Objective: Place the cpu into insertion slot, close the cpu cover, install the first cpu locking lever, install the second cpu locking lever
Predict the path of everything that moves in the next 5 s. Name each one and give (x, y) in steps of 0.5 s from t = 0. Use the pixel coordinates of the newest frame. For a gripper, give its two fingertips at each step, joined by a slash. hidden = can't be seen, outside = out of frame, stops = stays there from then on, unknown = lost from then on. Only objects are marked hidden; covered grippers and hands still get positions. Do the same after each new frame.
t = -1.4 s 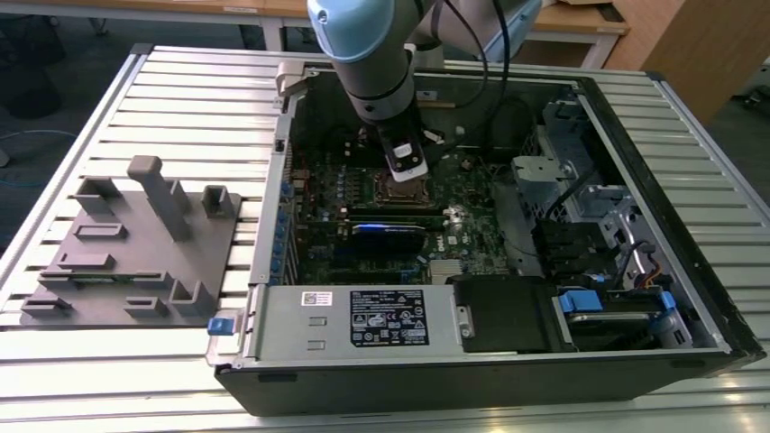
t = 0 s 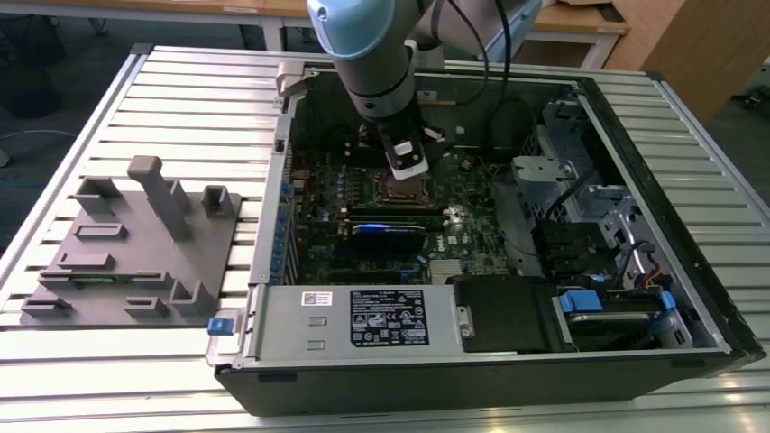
gripper: (409, 170)/(409, 170) (410, 167)/(409, 167) (410, 164)/(410, 164) (411, 169)/(411, 169) (412, 178)/(412, 178) (413, 183)/(413, 183) (412, 183)/(412, 183) (403, 185)/(403, 185) stops

